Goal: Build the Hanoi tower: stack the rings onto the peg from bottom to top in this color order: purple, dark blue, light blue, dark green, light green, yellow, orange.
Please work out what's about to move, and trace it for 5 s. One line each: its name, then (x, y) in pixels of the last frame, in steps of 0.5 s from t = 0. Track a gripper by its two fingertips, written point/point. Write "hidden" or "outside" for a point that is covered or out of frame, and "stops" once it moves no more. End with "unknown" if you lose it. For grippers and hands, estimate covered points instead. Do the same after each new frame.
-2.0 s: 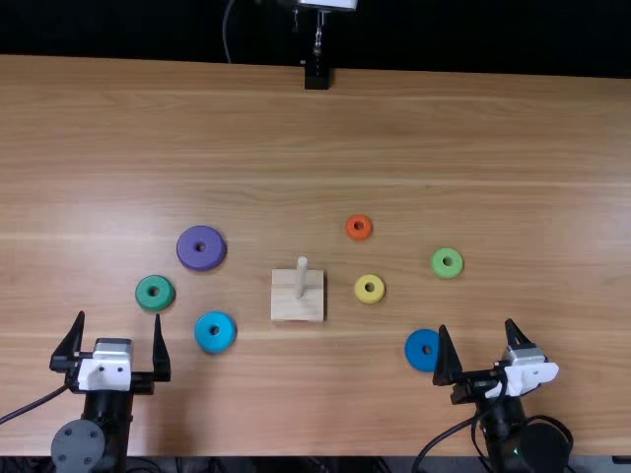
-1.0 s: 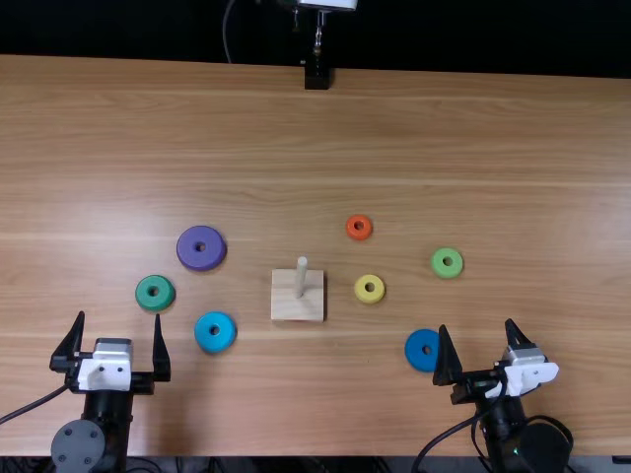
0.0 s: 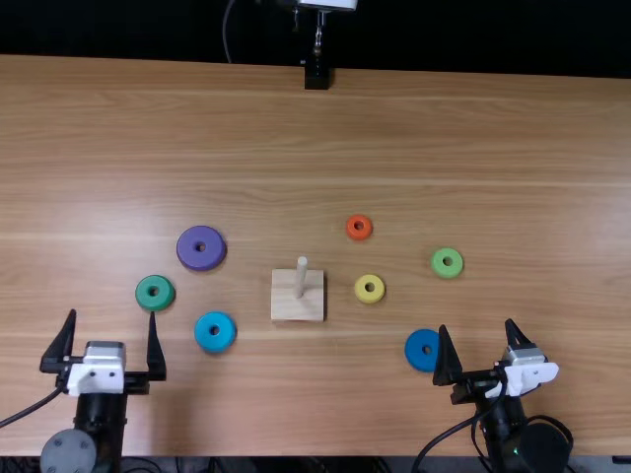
robot's left gripper: (79, 309)/(153, 312) (66, 276)/(146, 281) (123, 233)/(197, 253) (115, 238)/(191, 255) (115, 231)/(190, 249) (150, 226)/(212, 245) (163, 211)/(221, 229) (170, 224)/(225, 241) (174, 231)/(227, 248) (174, 237)/(227, 253) (175, 242)/(227, 258)

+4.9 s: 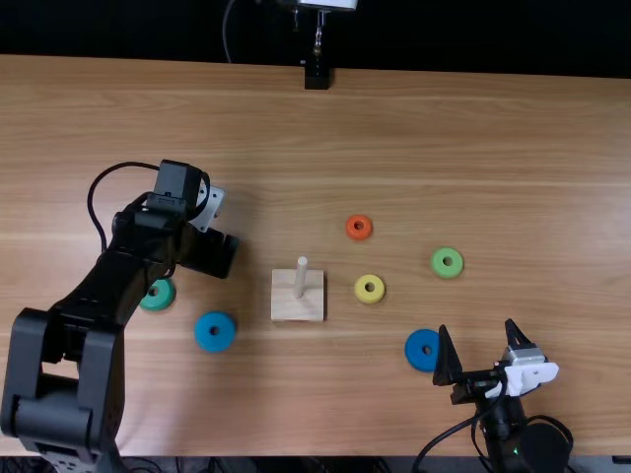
robot's left gripper: (175, 240)/(227, 256) (177, 243)/(225, 258) (175, 252)/(219, 267) (172, 233)/(220, 256) (194, 247)/(244, 275) (222, 244)/(273, 272) (251, 237)/(301, 266) (269, 239)/(318, 268) (275, 243)/(324, 272) (275, 243)/(324, 272) (280, 247)/(329, 276)

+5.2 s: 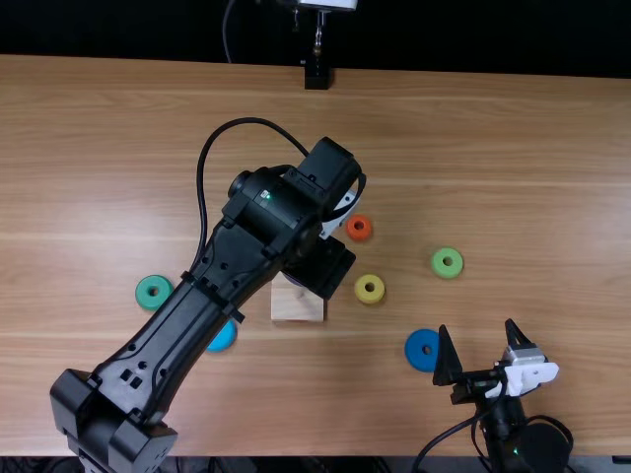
purple ring: (304, 260) (304, 260) (299, 257) (297, 269) (298, 290) stops
robot's left gripper: (283, 248)/(332, 278) (282, 248)/(331, 277) (275, 243)/(324, 271) (274, 243)/(324, 271) (266, 252)/(321, 283) (258, 212)/(318, 239) (122, 177)/(206, 190) (41, 204)/(128, 196) (69, 293)/(145, 294) (78, 312)/(149, 312) (86, 314)/(155, 315)

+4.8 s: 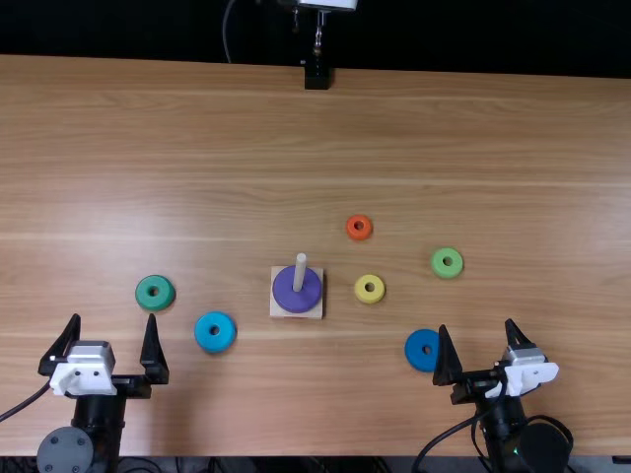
robot's right gripper: (442, 325)/(506, 318) (442, 325)/(506, 318) (442, 325)/(506, 318) (442, 325)/(506, 318) (442, 325)/(506, 318) (442, 325)/(506, 318) (448, 320)/(514, 312) (475, 324)/(553, 311) (451, 267)/(522, 254) (422, 263)/(490, 244) (406, 266)/(467, 249)

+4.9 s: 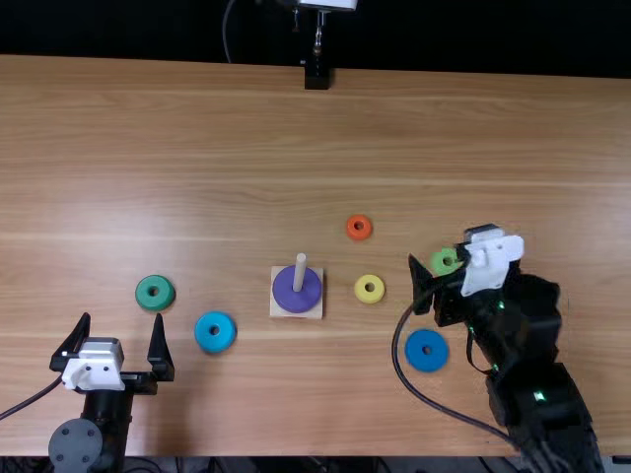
robot's right gripper: (410, 255)/(473, 237) (407, 297)/(466, 281) (404, 316)/(461, 306) (404, 323)/(461, 315) (393, 353)/(447, 340) (391, 353)/(446, 340) (388, 349)/(442, 336) (389, 355)/(442, 343) (389, 355)/(442, 343) (407, 343)/(464, 332) (412, 337)/(470, 328)

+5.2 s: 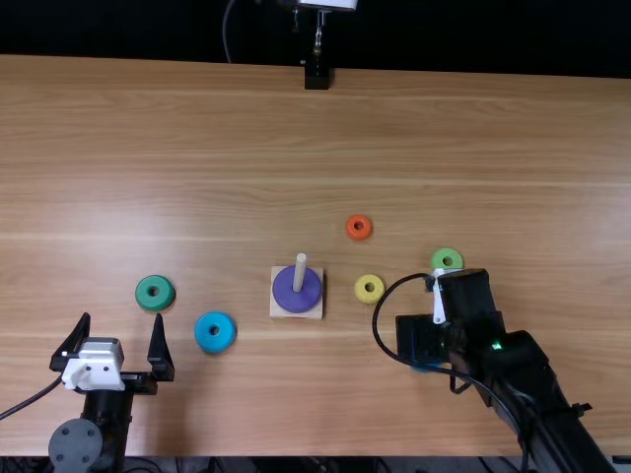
robot's right gripper: (398, 330)/(455, 324) (392, 331)/(448, 326) (391, 342)/(447, 338) (391, 347)/(446, 342) (399, 350)/(438, 347) (399, 331)/(440, 325) (398, 301)/(443, 288) (365, 296)/(409, 276) (327, 276)/(370, 253) (298, 270)/(340, 244) (288, 266)/(329, 240)

